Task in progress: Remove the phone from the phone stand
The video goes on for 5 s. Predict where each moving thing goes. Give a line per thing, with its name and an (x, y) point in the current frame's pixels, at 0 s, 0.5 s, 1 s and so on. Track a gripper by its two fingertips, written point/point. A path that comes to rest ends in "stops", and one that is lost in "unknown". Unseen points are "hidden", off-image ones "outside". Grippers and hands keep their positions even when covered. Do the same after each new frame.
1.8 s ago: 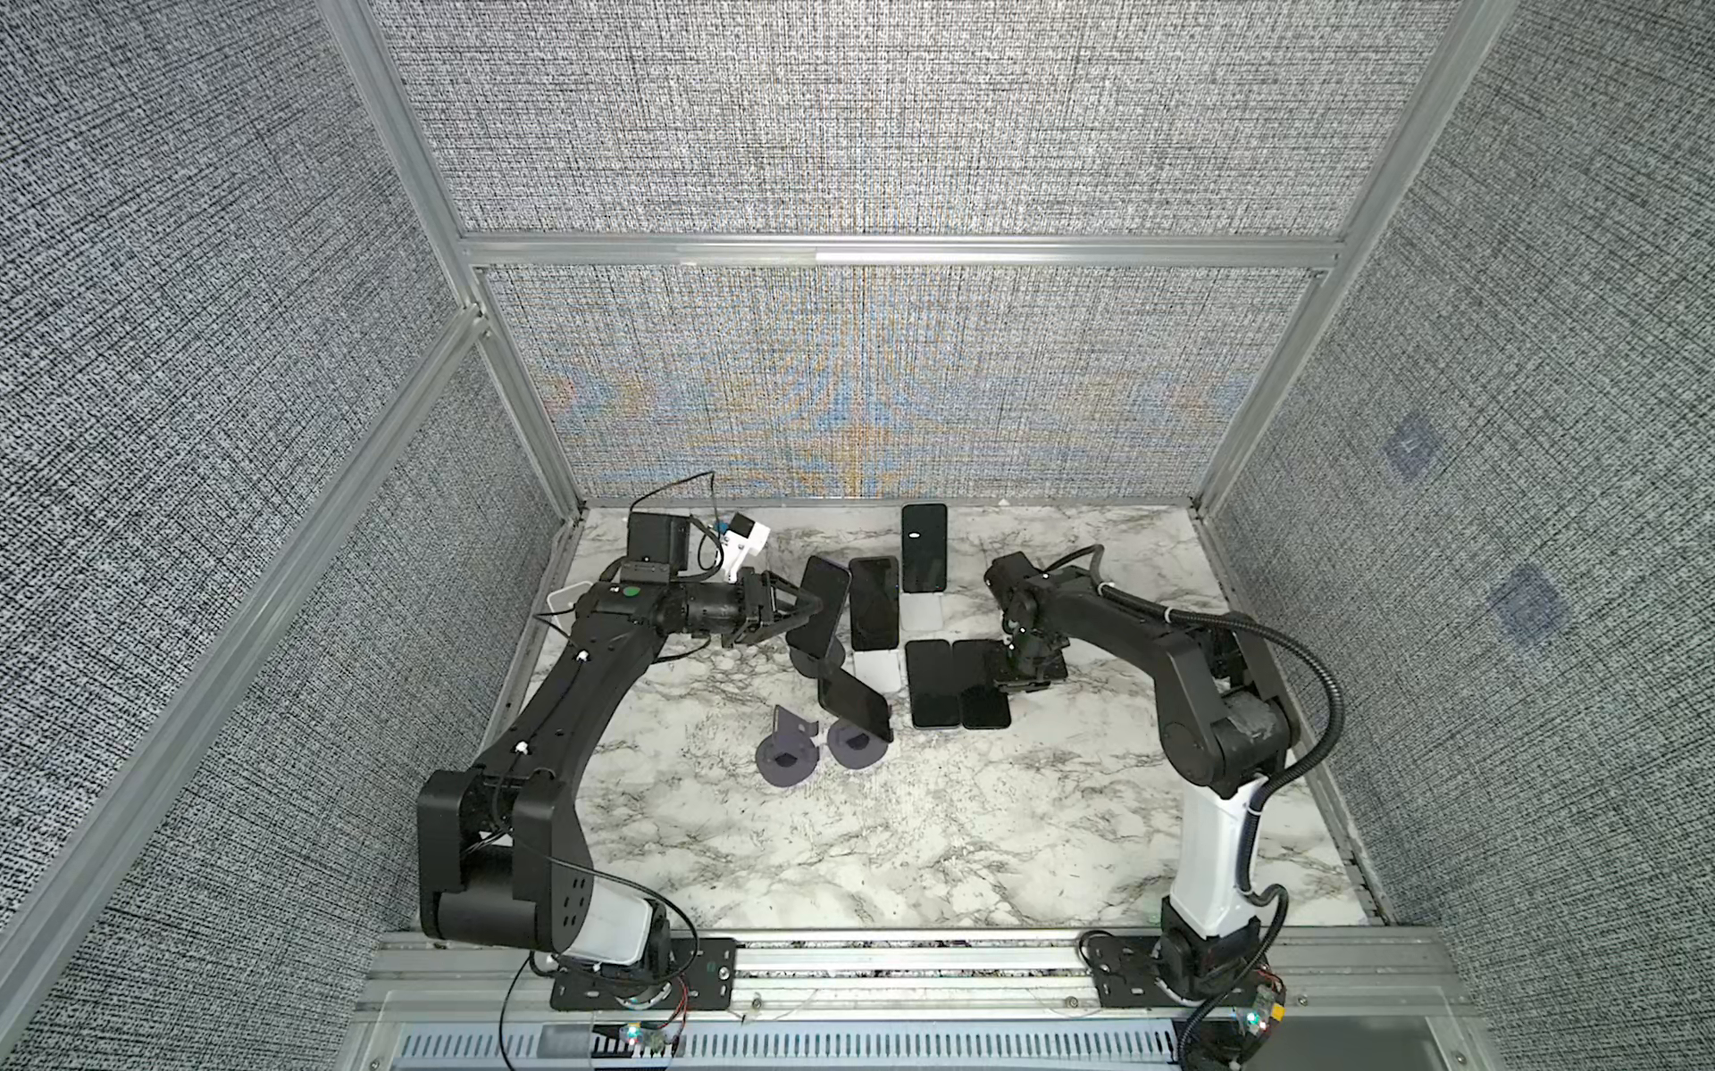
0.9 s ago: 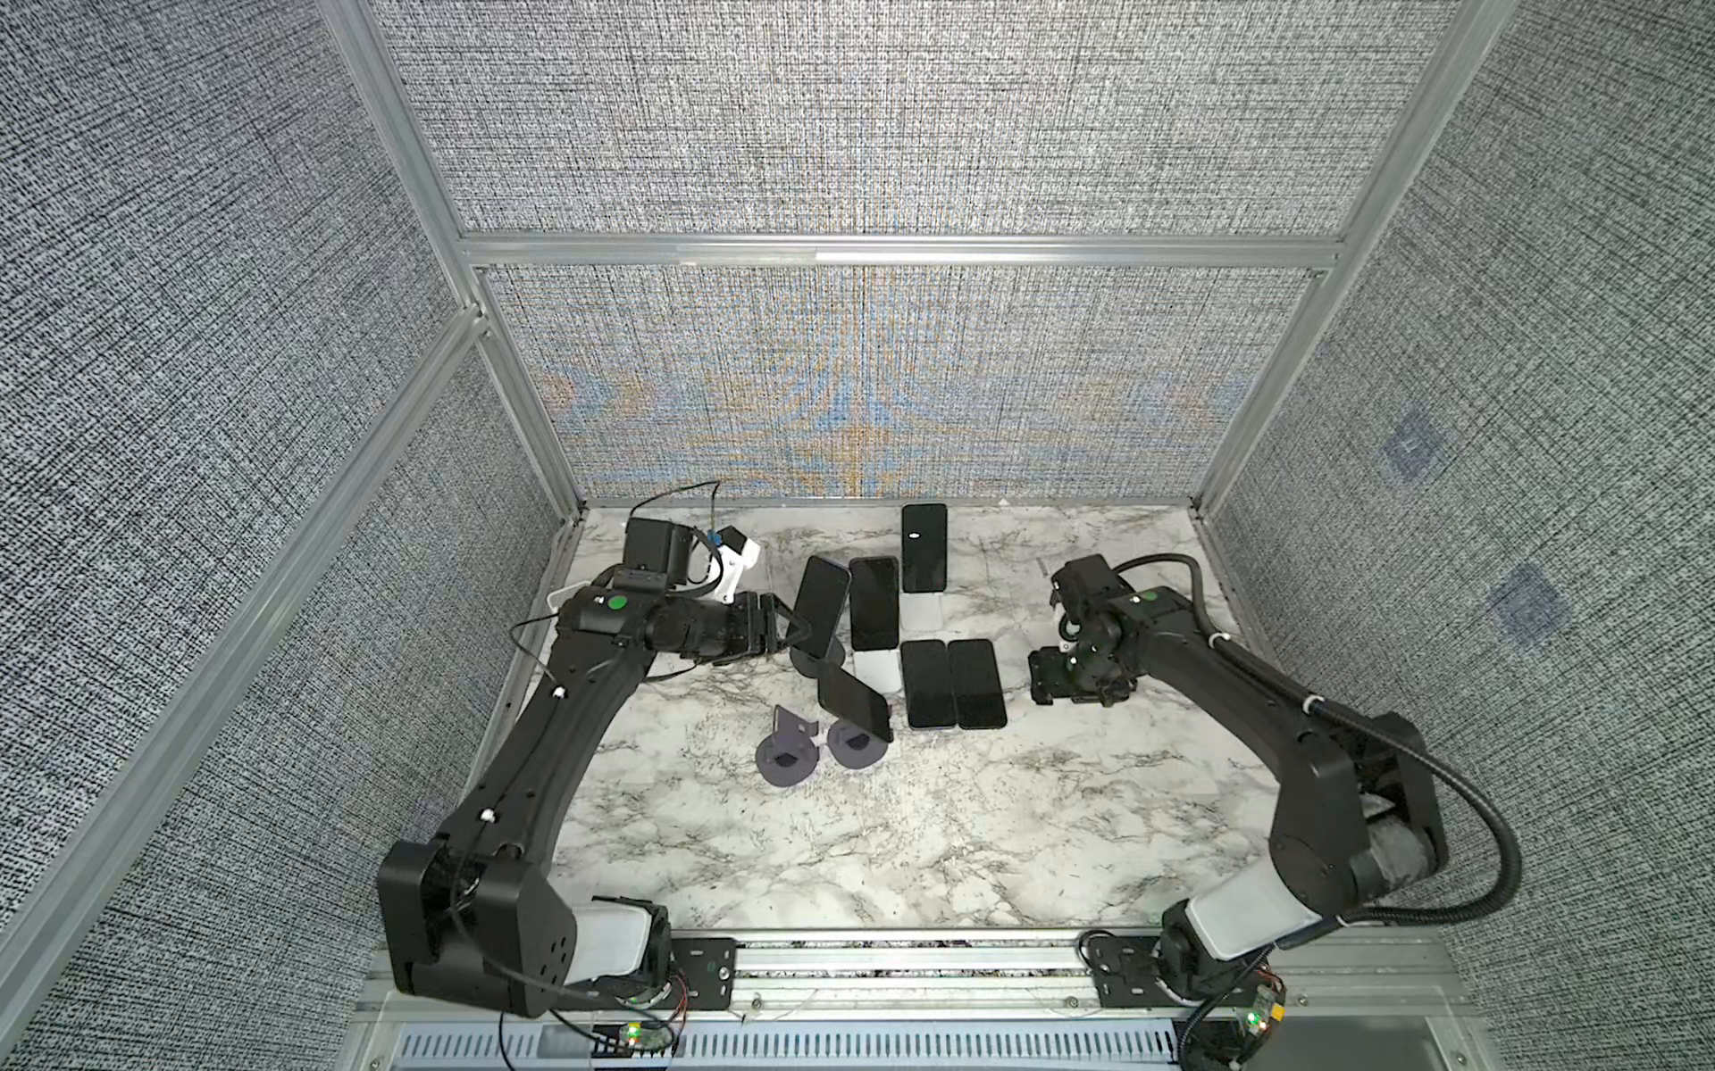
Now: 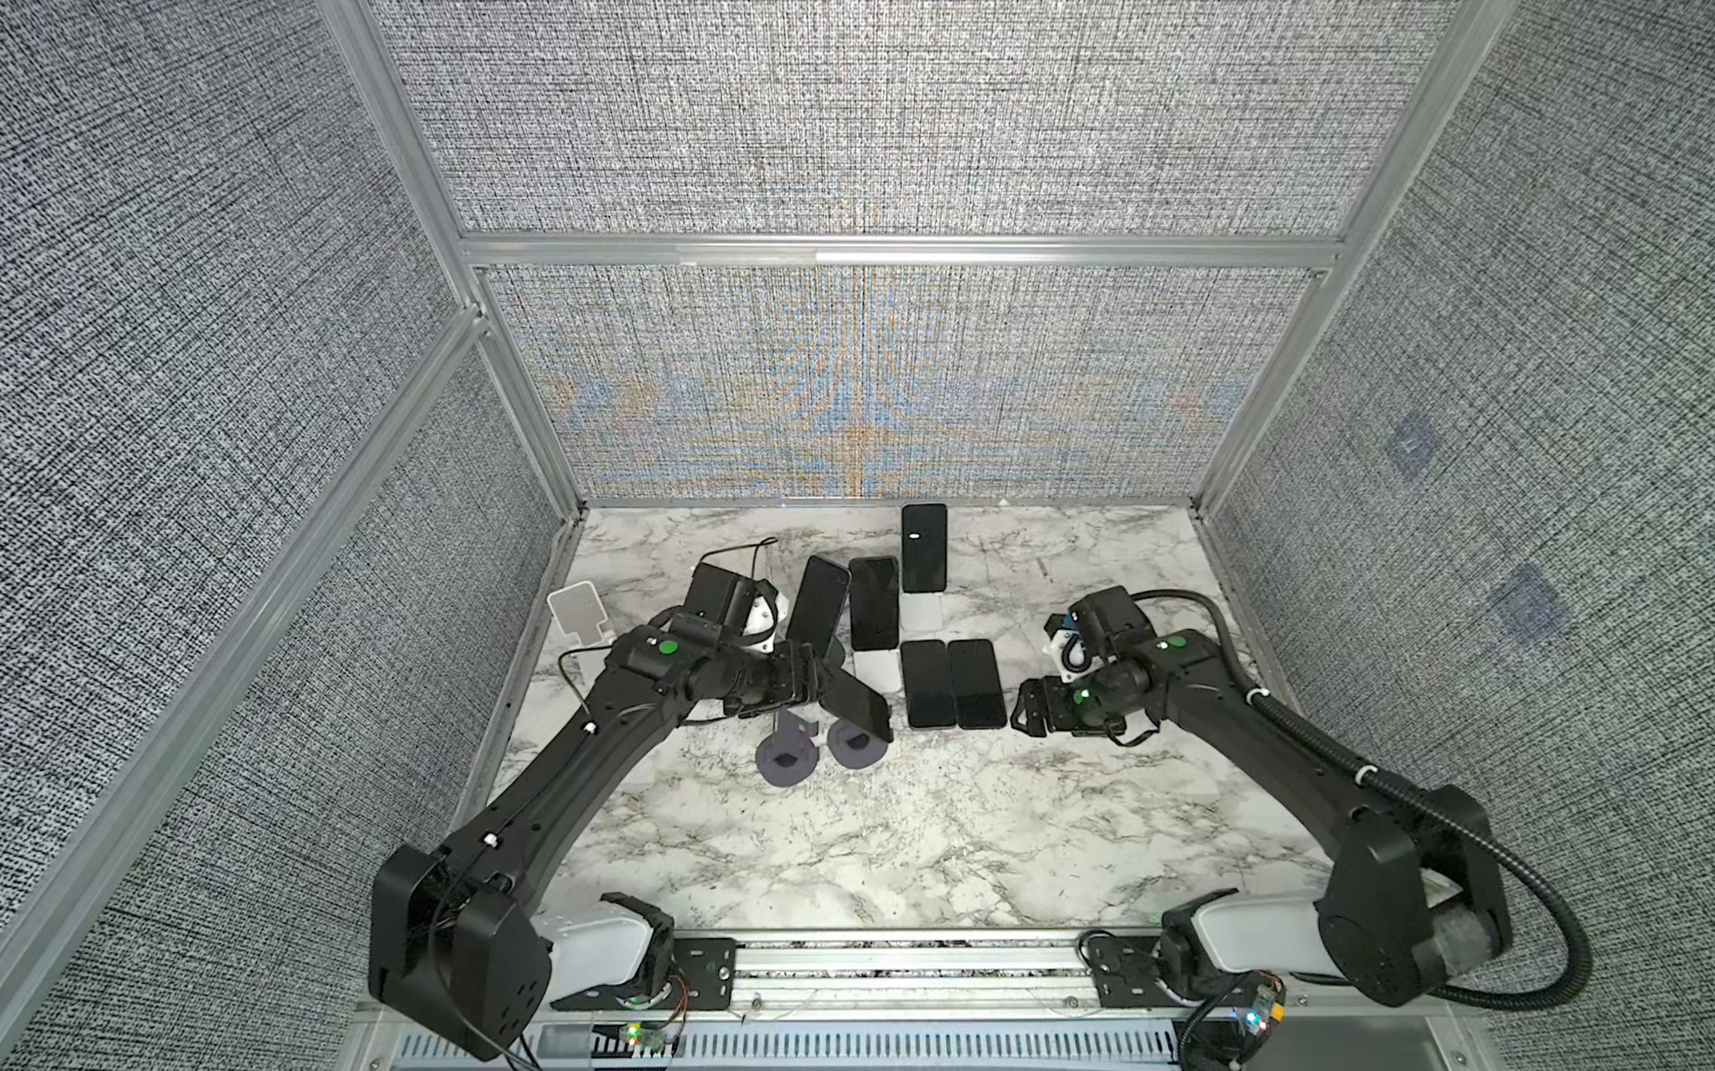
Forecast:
black smartphone: (852, 702) (852, 702) (852, 699) (864, 687) (914, 666) (935, 678) (935, 679) (935, 677) (935, 675) (949, 671) (962, 667)
robot's left gripper: (794, 695)/(835, 684) (818, 690)/(842, 684) (830, 690)/(836, 688) (839, 669)/(843, 668) (889, 649)/(892, 649) (904, 654)/(906, 653) (904, 656)/(906, 654) (904, 653)/(906, 651) (906, 650)/(908, 649) (906, 650)/(910, 646) (894, 643)/(904, 634)
robot's right gripper: (1014, 723)/(1064, 723) (1019, 726)/(1066, 726) (1023, 726)/(1071, 726) (1013, 710)/(1058, 701) (956, 701)/(989, 655) (928, 717)/(953, 656) (936, 710)/(961, 652) (933, 701)/(956, 653) (932, 698)/(952, 656) (933, 694)/(949, 659) (949, 684)/(970, 653)

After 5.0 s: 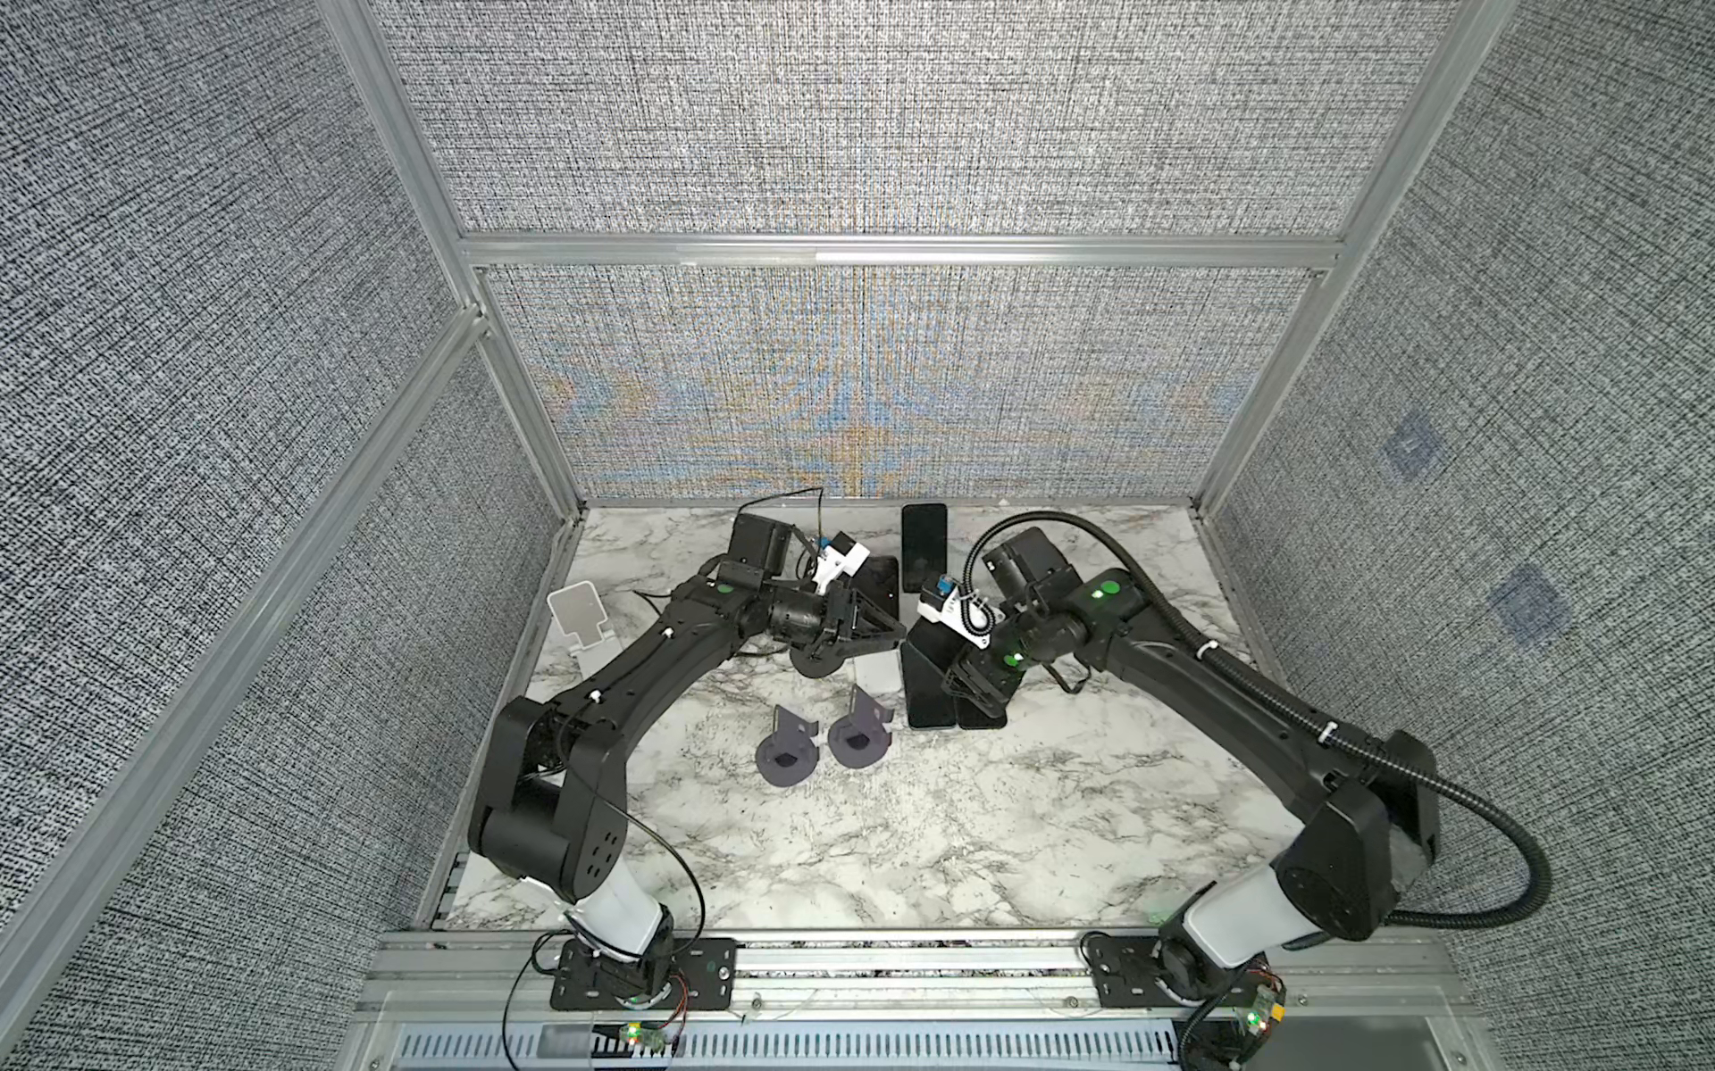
black smartphone: (962, 667) (1029, 664) (1050, 659) (1041, 670) (1036, 674) stops
robot's left gripper: (894, 643)/(904, 634) (840, 610)/(854, 600) (790, 603)/(809, 595) stops
robot's right gripper: (949, 684)/(970, 653) (1005, 680)/(1038, 663) (1025, 668)/(1061, 665) (1017, 682)/(1053, 680) (1011, 683)/(1046, 682) (1010, 686)/(1046, 685) (1011, 685)/(1046, 684) (1010, 687)/(1048, 685) (1008, 687)/(1050, 685) (1032, 671)/(1072, 672) (1066, 678)/(1072, 678)

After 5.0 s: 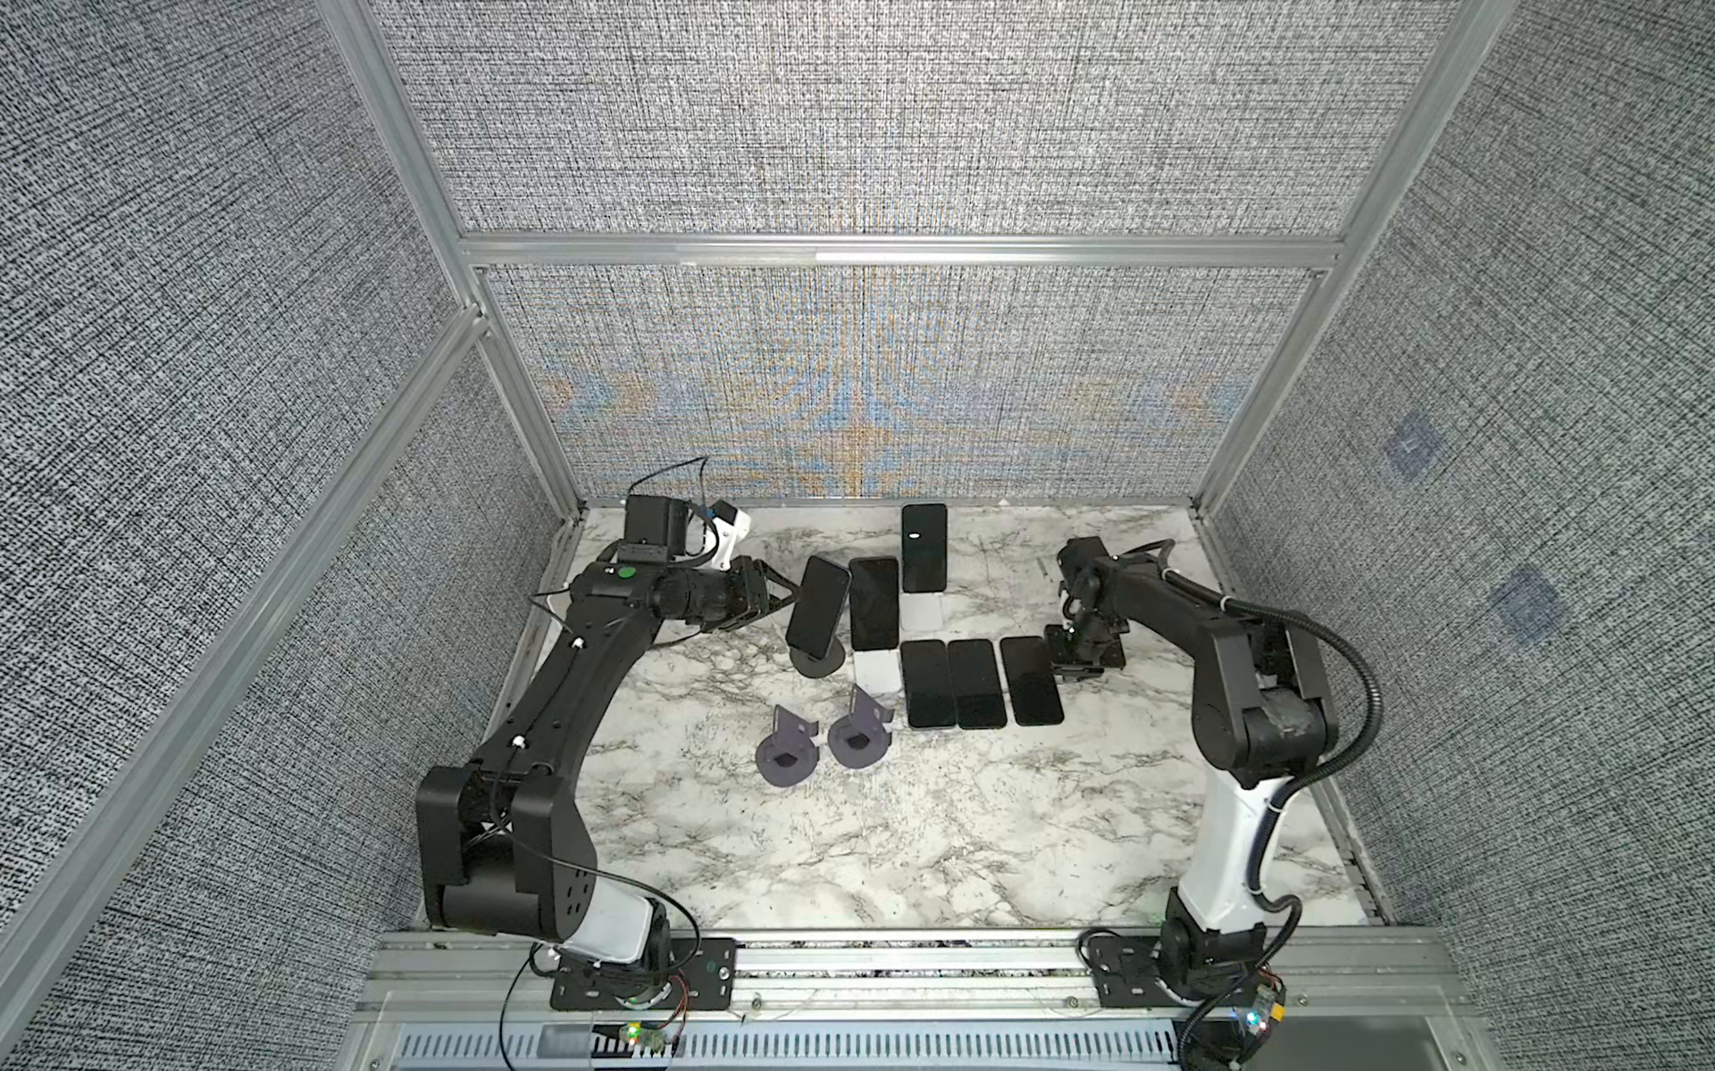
robot's left gripper: (781, 602)/(800, 593) (781, 602)/(800, 593) (781, 602)/(799, 593) (774, 603)/(798, 594) (759, 598)/(810, 610) (786, 576)/(836, 603) (798, 577)/(846, 603) stops
robot's right gripper: (1065, 678)/(1071, 678) (1054, 682)/(1060, 682) (1049, 683)/(1059, 683) (1059, 676)/(1087, 678) (1053, 692)/(1091, 694) (1050, 720)/(1105, 722) stops

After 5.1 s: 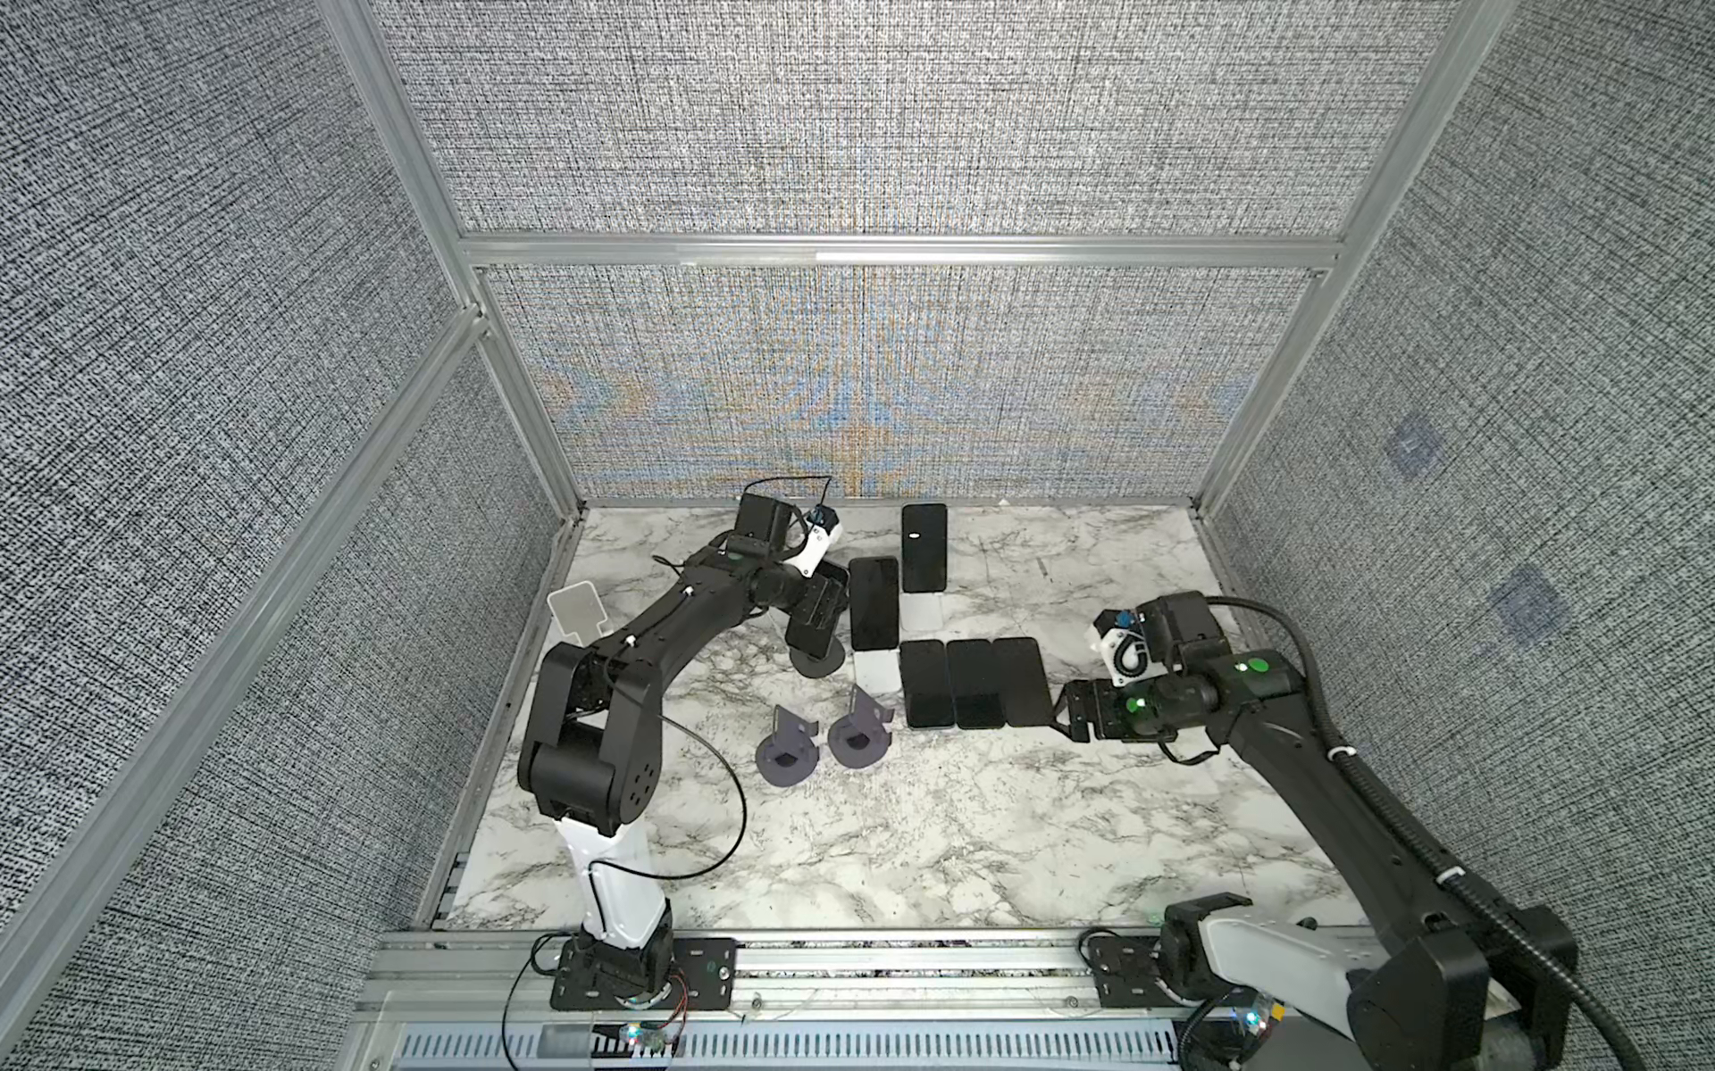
black smartphone: (817, 605) (813, 594) (835, 628) (867, 639) (882, 640) (895, 642) (901, 643) (919, 643) (952, 631) (954, 624) (942, 617)
robot's left gripper: (809, 584)/(844, 602) (804, 569)/(841, 586) (817, 614)/(857, 613) (855, 632)/(893, 619) (869, 631)/(906, 615) (875, 632)/(911, 616) (877, 629)/(917, 611) (871, 622)/(916, 603) (877, 605)/(905, 595) (917, 599)/(935, 596) (932, 596)/(938, 594)
robot's right gripper: (1050, 721)/(1106, 721) (1019, 719)/(1062, 709) (924, 684)/(945, 672) (872, 673)/(882, 670) (872, 669)/(875, 668) (879, 669)/(881, 668) (886, 667)/(887, 666) (899, 670)/(900, 670) (940, 656)/(941, 657) (935, 651)/(935, 651) (924, 643)/(924, 644)

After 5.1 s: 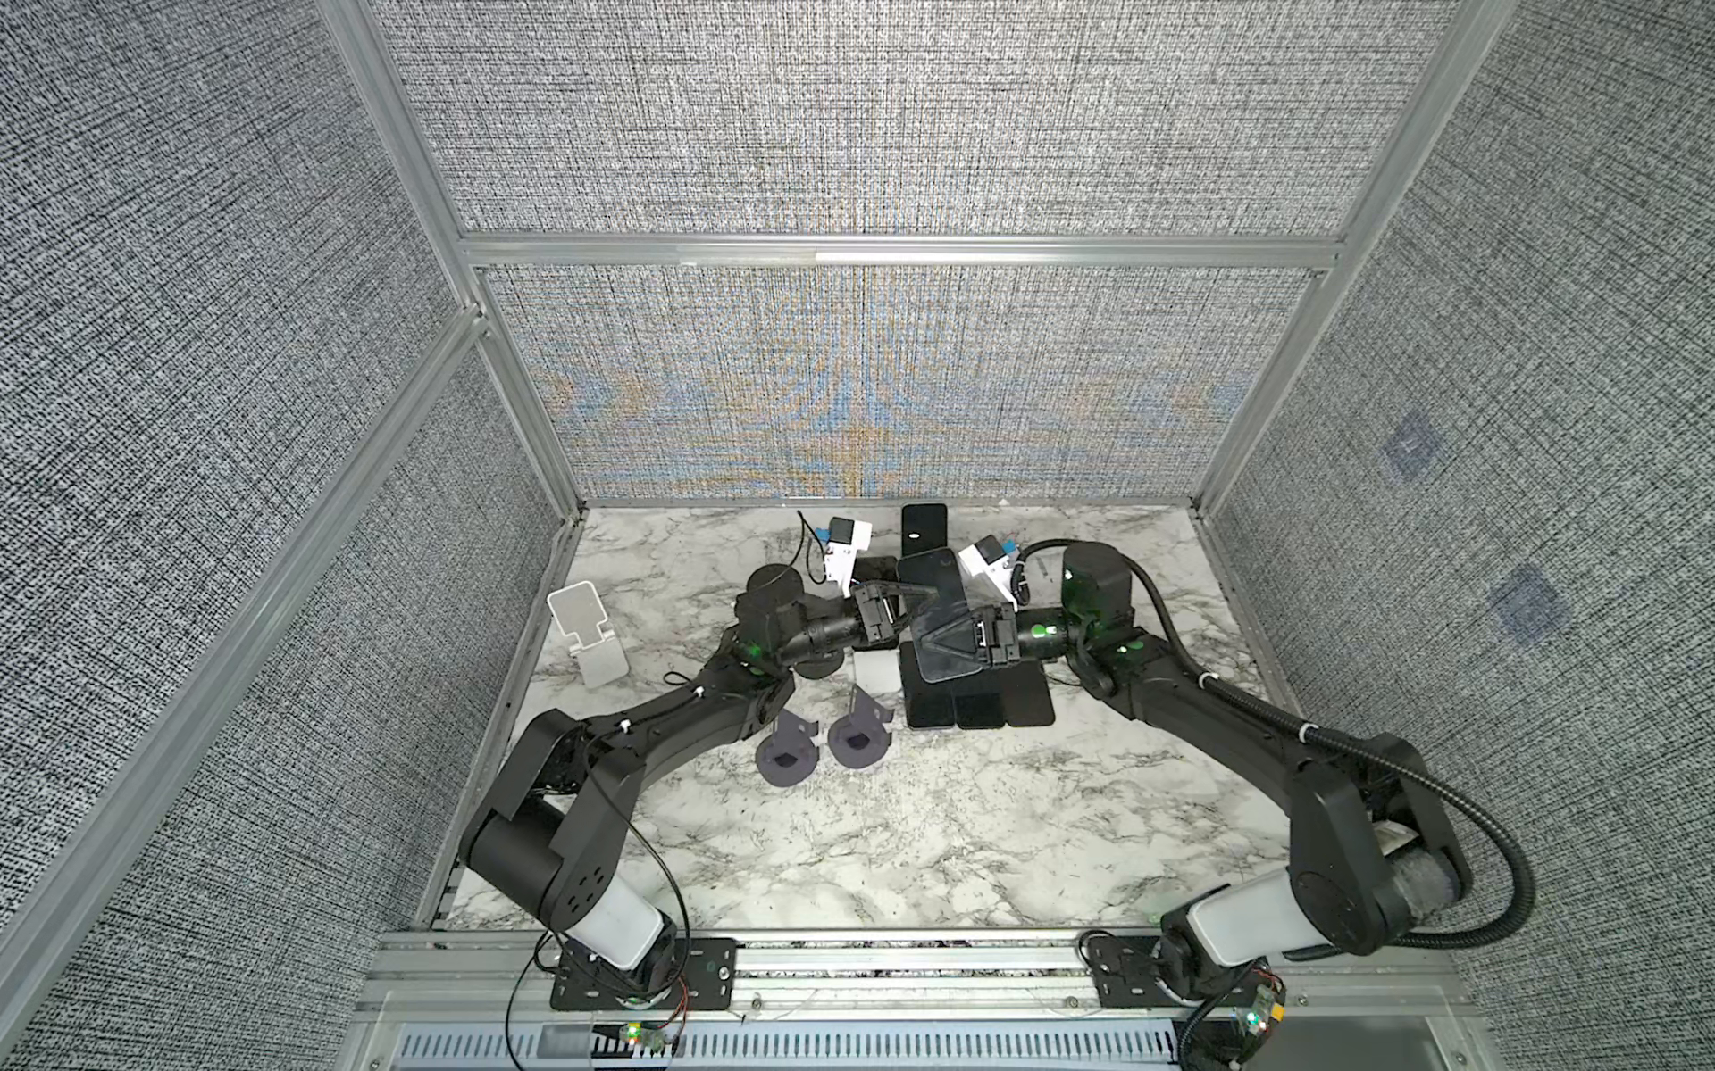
black smartphone: (941, 616) (935, 610) (927, 610) (916, 611) (914, 625) (914, 627) (914, 627) (914, 627) (925, 627) (967, 632) (1053, 651)
robot's left gripper: (933, 596)/(938, 594) (933, 589)/(935, 589) (924, 589)/(926, 589) (912, 594)/(914, 593) (913, 607)/(916, 606) (915, 605)/(918, 604) (915, 605)/(918, 604) (915, 607)/(918, 606) (921, 606)/(929, 601) (922, 601)/(936, 593) (851, 573)/(872, 562)
robot's right gripper: (921, 643)/(921, 643) (918, 634)/(918, 638) (953, 619)/(966, 621) (961, 659)/(1006, 645) (906, 668)/(952, 648) (895, 652)/(937, 639) (896, 648)/(934, 637) (899, 649)/(933, 639) (908, 649)/(941, 640) (944, 655)/(977, 647) (1028, 669)/(1065, 664)

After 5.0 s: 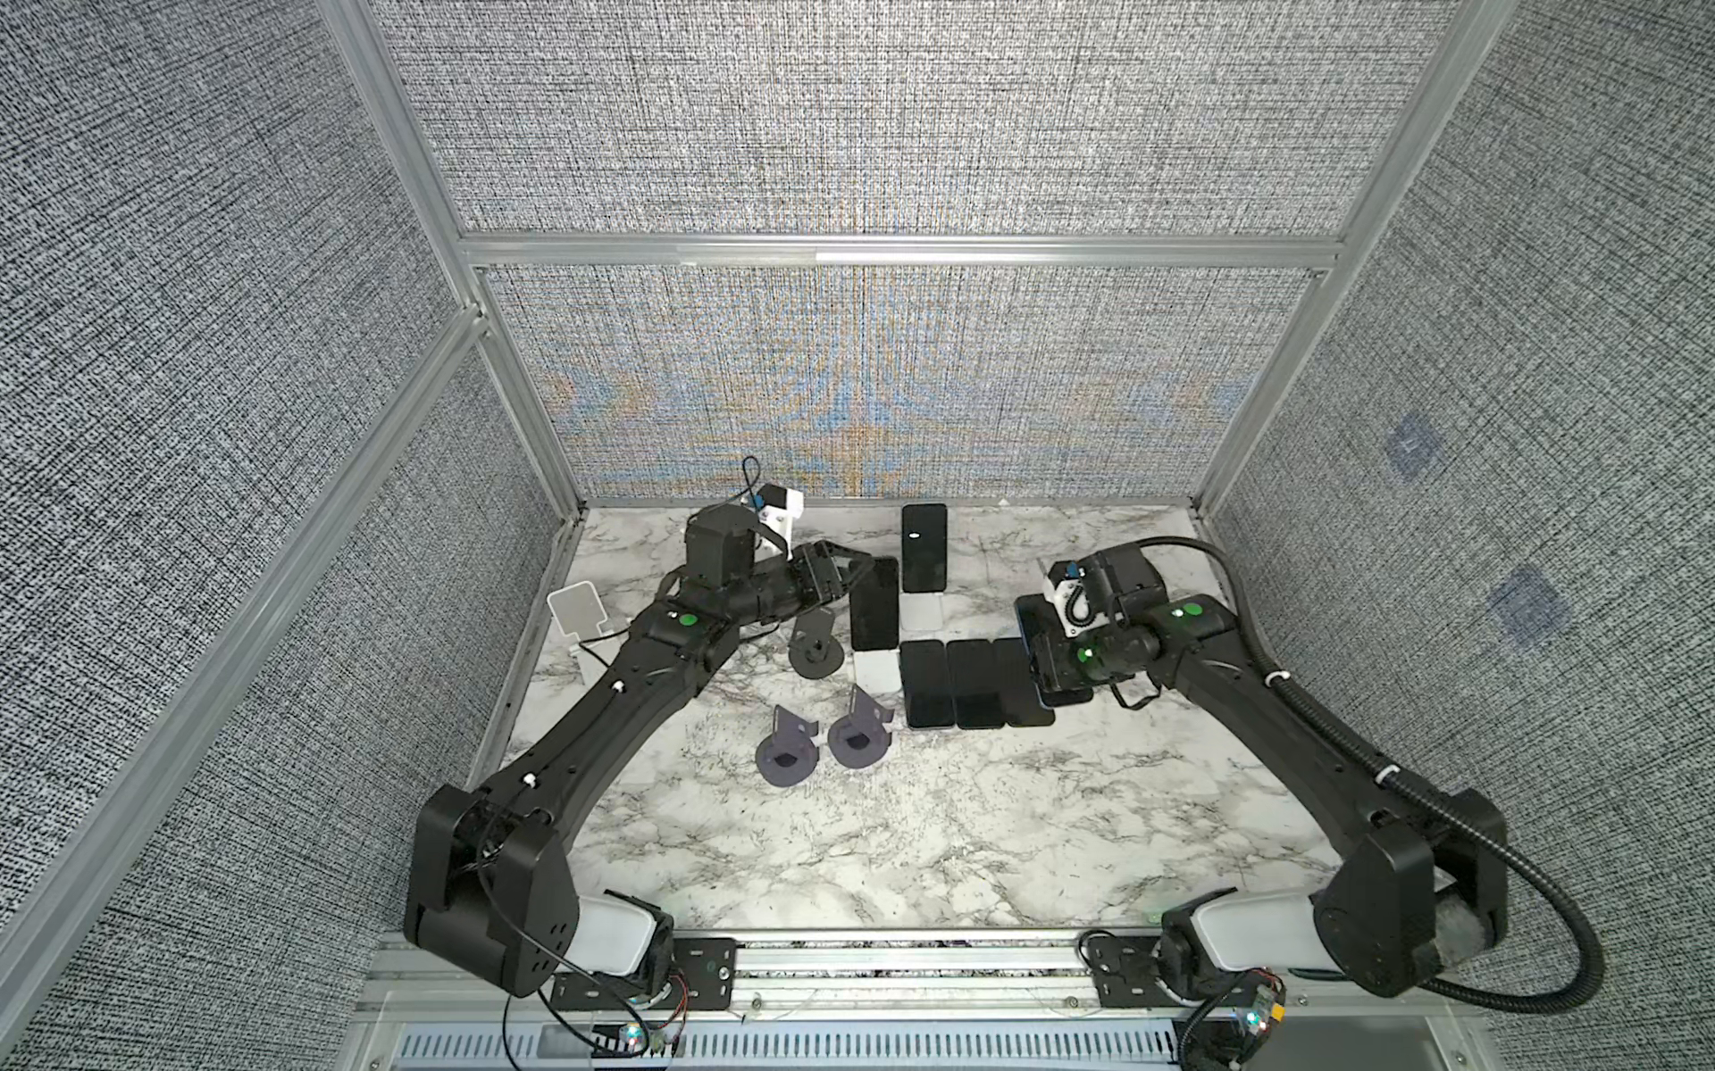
black smartphone: (1053, 651) (1080, 672) stops
robot's left gripper: (851, 573)/(872, 562) (804, 578)/(828, 571) (781, 594)/(805, 585) (780, 591)/(803, 582) stops
robot's right gripper: (1029, 669)/(1065, 664) (1061, 691)/(1097, 688) (1066, 688)/(1101, 686) (1059, 688)/(1093, 687) (1059, 686)/(1092, 685) (1059, 688)/(1092, 687) (1057, 690)/(1095, 689) (1054, 690)/(1096, 689) (1087, 671)/(1126, 673) (1110, 658)/(1116, 659) (1095, 667)/(1099, 667)

